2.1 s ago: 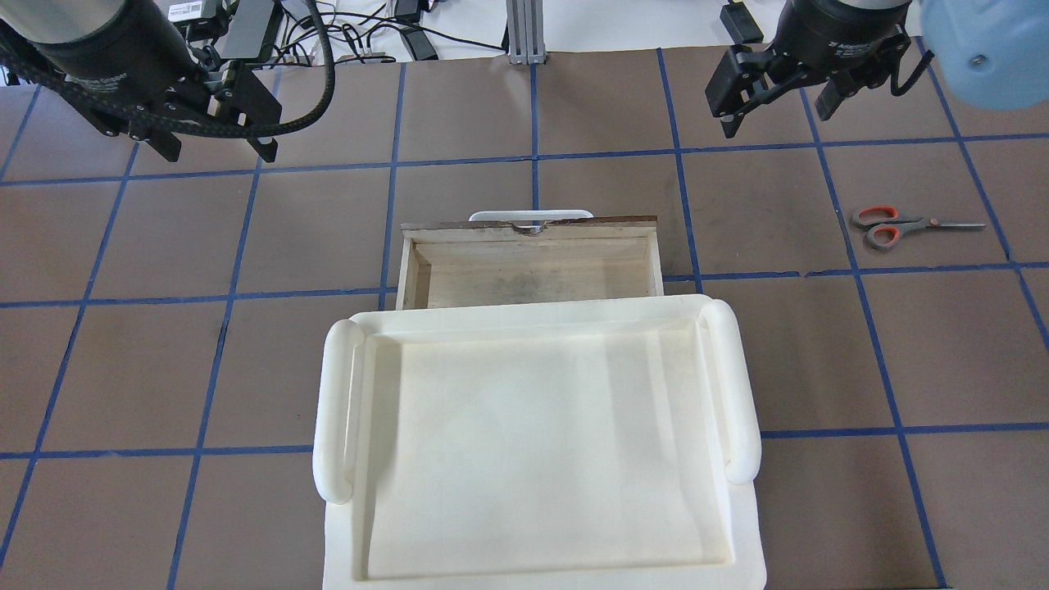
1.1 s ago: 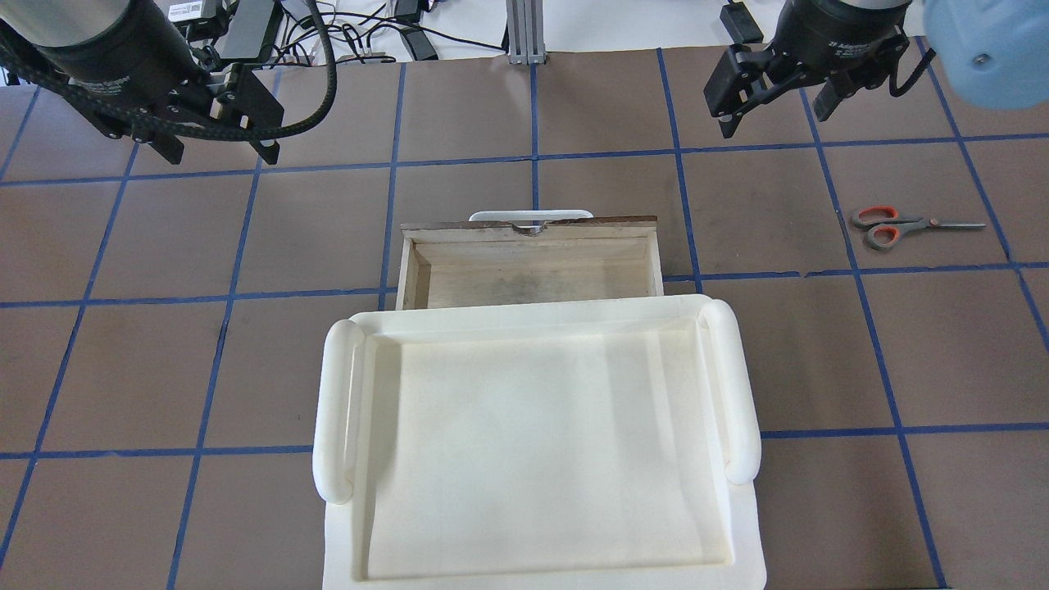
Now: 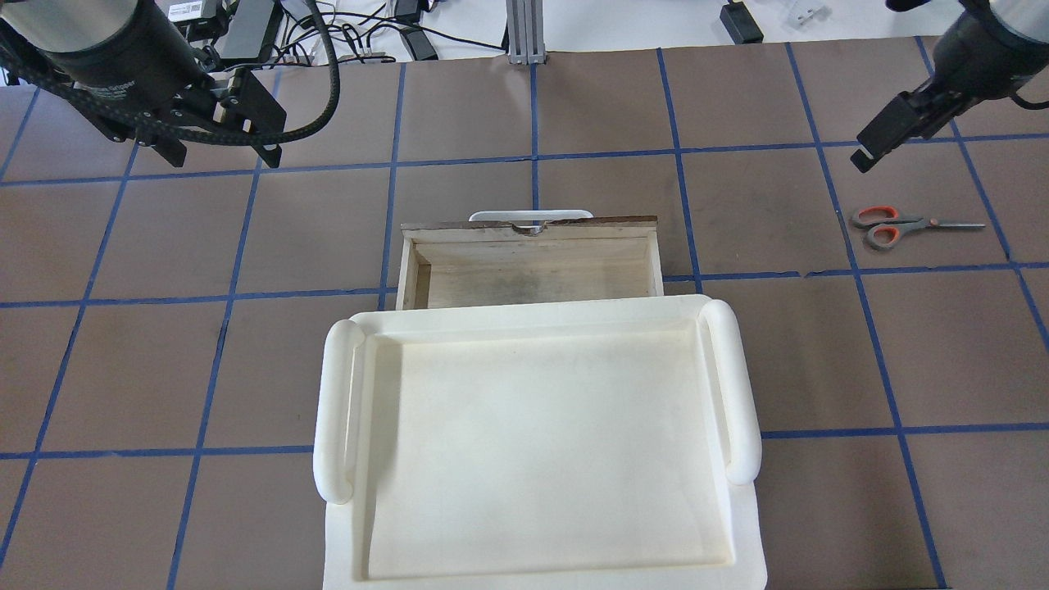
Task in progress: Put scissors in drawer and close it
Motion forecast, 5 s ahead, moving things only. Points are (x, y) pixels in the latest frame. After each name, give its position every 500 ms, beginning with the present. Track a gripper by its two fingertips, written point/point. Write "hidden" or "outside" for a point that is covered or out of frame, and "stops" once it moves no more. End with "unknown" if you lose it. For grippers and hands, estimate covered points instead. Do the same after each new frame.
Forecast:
robot's right gripper: (861, 162)/(920, 131) (920, 188)/(950, 143) (908, 199)/(909, 149) (915, 218)/(897, 173) (918, 236)/(897, 196) (937, 242)/(917, 203) (934, 246)/(917, 213) (930, 244)/(916, 215) (929, 242)/(915, 212) (924, 236)/(917, 220) (934, 224)/(927, 208)

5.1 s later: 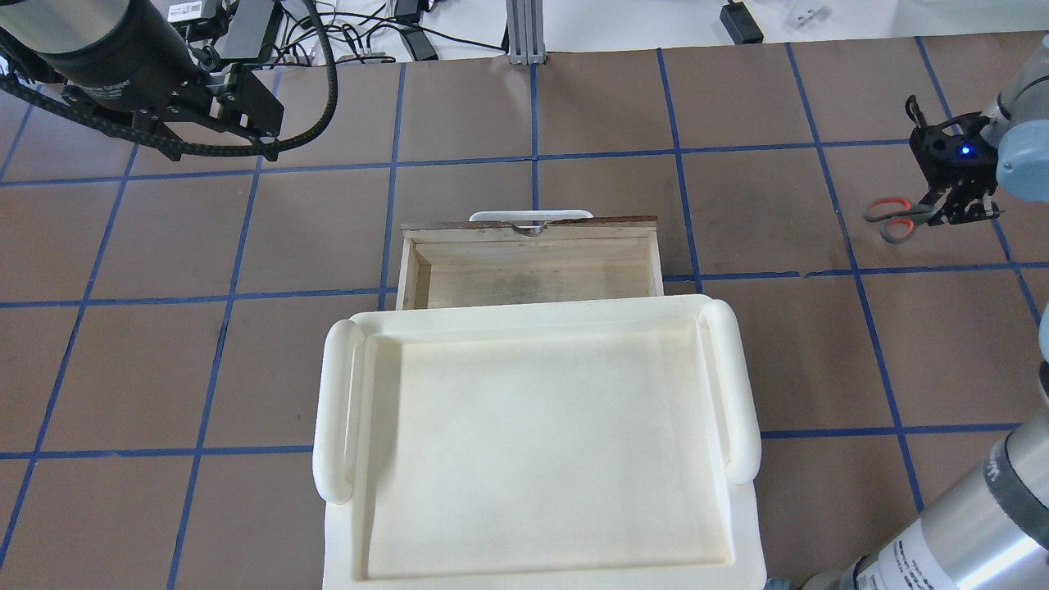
orange-handled scissors: (928, 216) (908, 194) (767, 215) (633, 238) (568, 251) (534, 262) (527, 268) (522, 280) (518, 292) stops
robot's left gripper: (185, 154)/(273, 153) (191, 154)/(279, 153) (194, 157)/(281, 156) (197, 158)/(283, 158) (197, 158)/(284, 158) (198, 158)/(284, 158) (199, 159)/(285, 159) (200, 162)/(286, 162) (206, 159)/(291, 160) (218, 158)/(301, 156) (260, 109)/(338, 107)
robot's right gripper: (936, 219)/(929, 203) (922, 201)/(914, 182) (779, 210)/(771, 189) (633, 248)/(630, 225) (574, 263)/(575, 240) (533, 276)/(535, 254) (531, 279)/(533, 258) (529, 283)/(531, 258) (534, 294)/(540, 232) (612, 241)/(628, 172) (692, 185)/(747, 125)

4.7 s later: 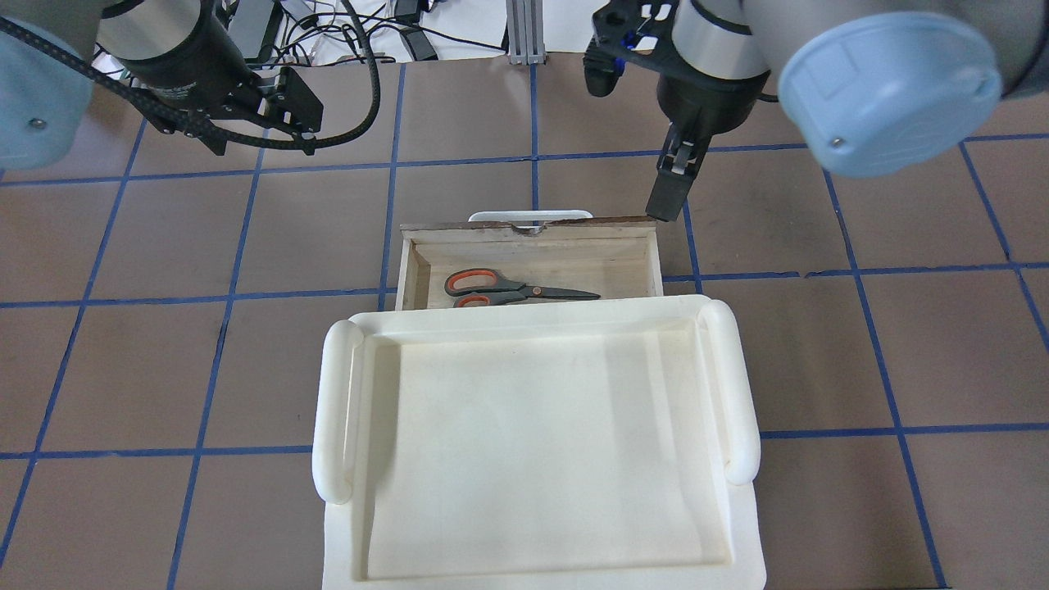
orange-handled scissors: (518, 292) (518, 292) (518, 292) (518, 292) (518, 292) (518, 292) (518, 292) (517, 300) (516, 313) stops
wooden drawer with white handle: (529, 275) (529, 275) (529, 275) (529, 275) (529, 275) (529, 275) (529, 275) (529, 282) (528, 295) stops
robot's left gripper: (229, 146)/(311, 144) (287, 94)/(362, 92) (374, 95)/(440, 94) (422, 147)/(482, 148) (442, 181)/(501, 184) (447, 202)/(506, 206) (454, 207)/(514, 209) (452, 215)/(513, 217) (452, 223)/(514, 225) (449, 233)/(512, 234) (443, 239)/(508, 240)
robot's right gripper: (659, 213)/(687, 144) (693, 180)/(766, 133) (689, 167)/(784, 157) (693, 167)/(792, 164) (694, 170)/(792, 168) (694, 171)/(792, 169) (695, 173)/(793, 171) (695, 177)/(792, 174) (696, 181)/(793, 178) stops

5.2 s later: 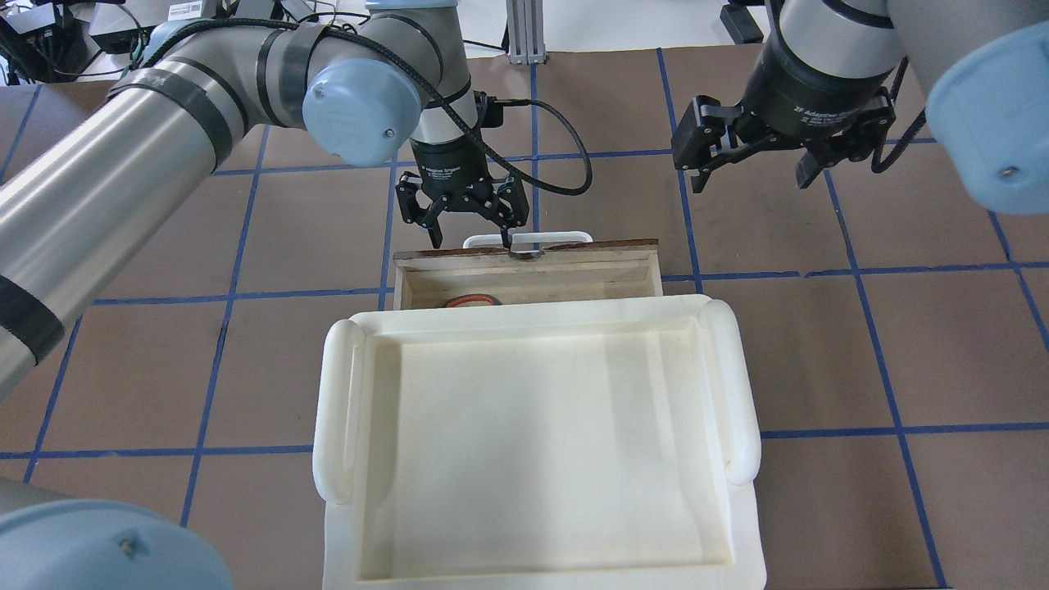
wooden drawer with white handle: (528, 300) (523, 312) (522, 324) (521, 337) (524, 352) hidden hidden hidden hidden hidden hidden
robot's left gripper: (441, 244)/(506, 246) (437, 259)/(502, 261) (431, 272)/(498, 274) (428, 283)/(495, 285) (428, 304)/(496, 304) (421, 330)/(492, 331) (421, 341)/(492, 342) (418, 327)/(490, 328) (364, 230)/(440, 232) (295, 172)/(379, 171) (273, 179)/(361, 180)

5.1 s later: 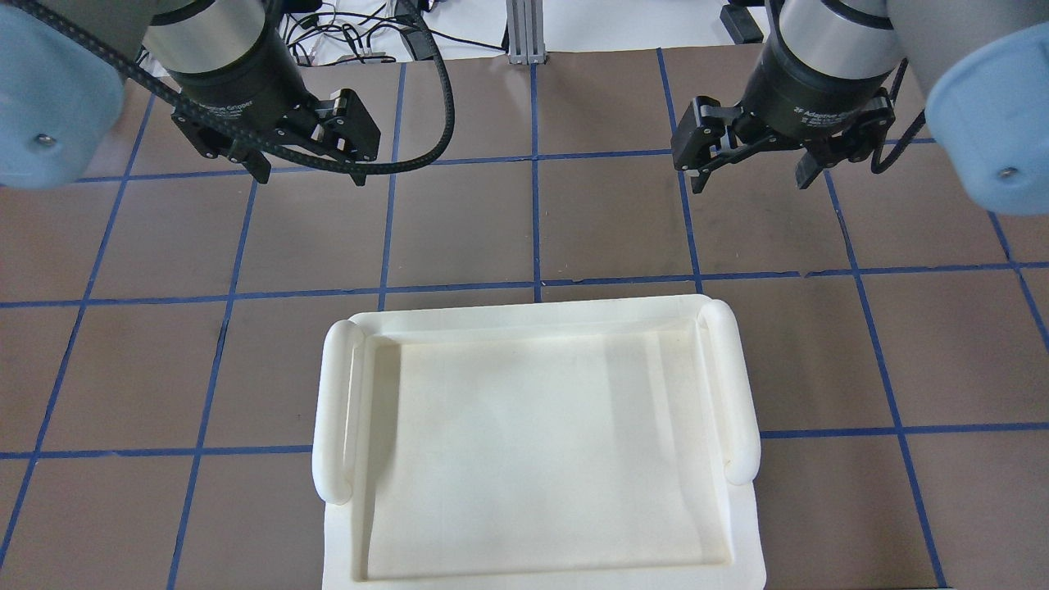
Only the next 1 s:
robot's left gripper: (270, 177)/(358, 178) (242, 169)/(332, 171) (246, 169)/(334, 172)

